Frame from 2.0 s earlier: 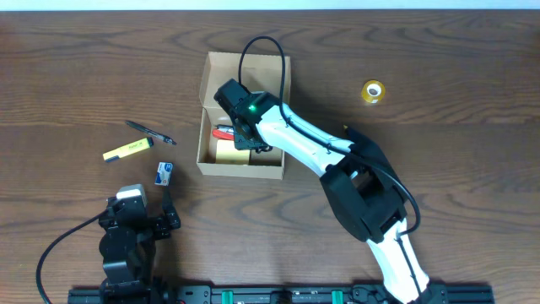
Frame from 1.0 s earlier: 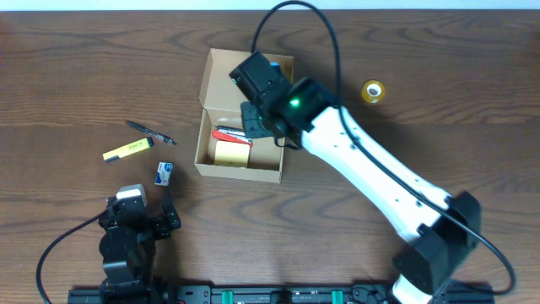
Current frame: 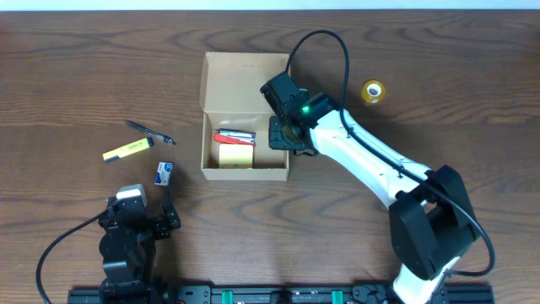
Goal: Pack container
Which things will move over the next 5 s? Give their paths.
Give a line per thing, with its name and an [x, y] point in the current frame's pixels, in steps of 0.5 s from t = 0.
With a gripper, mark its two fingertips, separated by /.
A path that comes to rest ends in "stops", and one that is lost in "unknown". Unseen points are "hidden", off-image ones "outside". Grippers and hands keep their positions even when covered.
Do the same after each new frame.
robot's right gripper: [287, 139]/[289, 139] [295, 133]/[297, 133] [287, 133]/[308, 131] [273, 100]/[320, 96] [278, 126]/[326, 120] [278, 127]/[326, 120] [331, 122]/[381, 116] [366, 97]/[413, 92] [363, 104]/[402, 98] [360, 82]/[396, 78] [354, 90]/[388, 87]

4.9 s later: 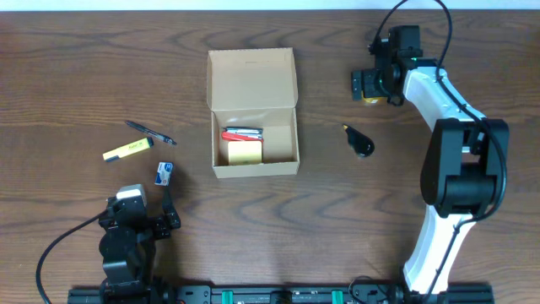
yellow tape roll: [373, 91] [373, 91] [372, 91] [376, 79] hidden [278, 134] [279, 142] hidden hidden [274, 133] [274, 133]
robot's right gripper: [354, 87]/[389, 84] [358, 91]/[382, 90] [361, 90]/[379, 89] [365, 75]/[385, 75] [289, 89]/[310, 83] [262, 130]/[283, 125] [270, 145]/[288, 139] [279, 139]/[279, 139] [278, 139]/[278, 139] [287, 127]/[291, 126] [328, 120]/[356, 117]

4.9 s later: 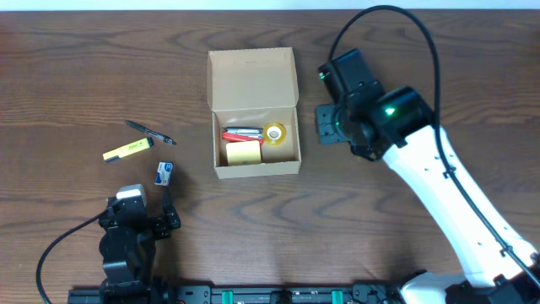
robot's left gripper: [123, 196]/[166, 189] [123, 196]/[166, 189] [123, 196]/[166, 189] [145, 193]/[181, 185] [132, 185]/[173, 178] [112, 172]/[156, 160] [130, 175]/[169, 166] [140, 172]/[178, 170] [150, 171]/[184, 174] [157, 174]/[176, 174] [164, 175]/[172, 175]
robot's right gripper: [324, 123]/[346, 120] [338, 109]/[383, 104] [338, 127]/[384, 116] [344, 152]/[389, 135] stops

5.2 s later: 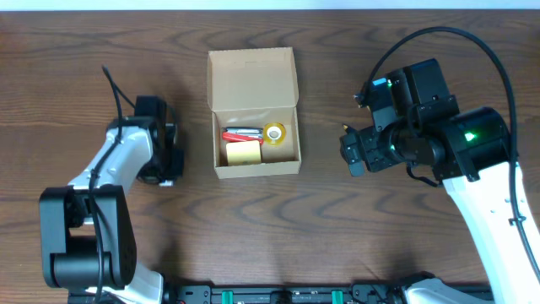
robot's left gripper: [163, 174]/[171, 174] [214, 119]/[222, 124] [254, 132]/[259, 139] [263, 135]/[266, 143] [268, 142]/[271, 150] [280, 151]/[282, 158] [281, 149]/[283, 156] [284, 144]/[286, 152] [285, 145]/[286, 153] [284, 143]/[287, 154] [284, 141]/[287, 157]
robot's right gripper: [343, 153]/[389, 136] [343, 153]/[389, 136] [343, 153]/[389, 136] [344, 155]/[390, 138] [364, 191]/[410, 160] [362, 200]/[404, 164] stops

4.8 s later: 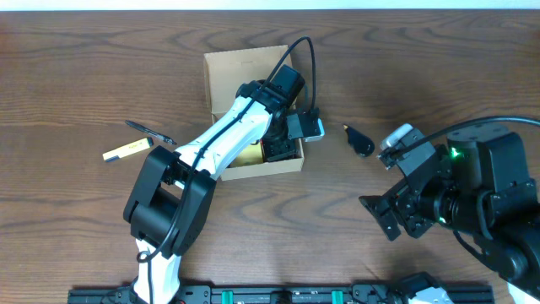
robot's left gripper: [284, 141]/[287, 157] [281, 145]/[286, 160] [282, 142]/[289, 161] [283, 148]/[290, 165] [270, 134]/[279, 149] [194, 121]/[209, 128] [167, 117]/[184, 121] [165, 116]/[193, 122] [161, 116]/[200, 124] stops
robot's right gripper: [362, 200]/[404, 164] [362, 200]/[404, 164] [362, 200]/[404, 164] [362, 200]/[404, 164] [362, 200]/[404, 164] [362, 200]/[404, 164] [360, 193]/[402, 156] [344, 163]/[386, 128] [354, 122]/[392, 101] [355, 128]/[384, 106] [350, 144]/[374, 124]

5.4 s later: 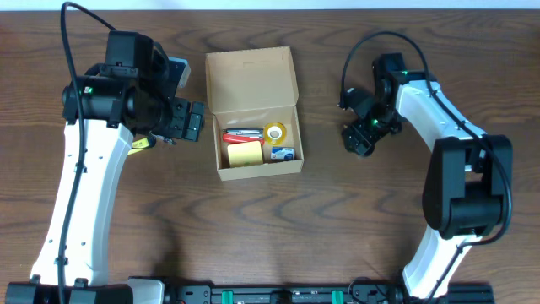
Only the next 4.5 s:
black correction tape dispenser: [359, 141] [359, 141] [361, 142] [353, 118] [342, 89] [275, 99] [233, 129] [234, 126] [236, 128] [238, 135]
robot's left gripper: [160, 115]/[202, 124] [160, 114]/[202, 124] [160, 114]/[202, 123] [160, 113]/[202, 123] [144, 110]/[188, 119] [84, 120]/[131, 116] [79, 118]/[127, 113] stops
robot's right gripper: [349, 148]/[372, 128] [349, 149]/[374, 130] [350, 145]/[370, 131] [355, 141]/[365, 135] [342, 92]/[354, 87] [252, 105]/[262, 93] [223, 128]/[233, 117] [223, 120]/[236, 113] [227, 119]/[240, 113] [229, 130]/[243, 125]

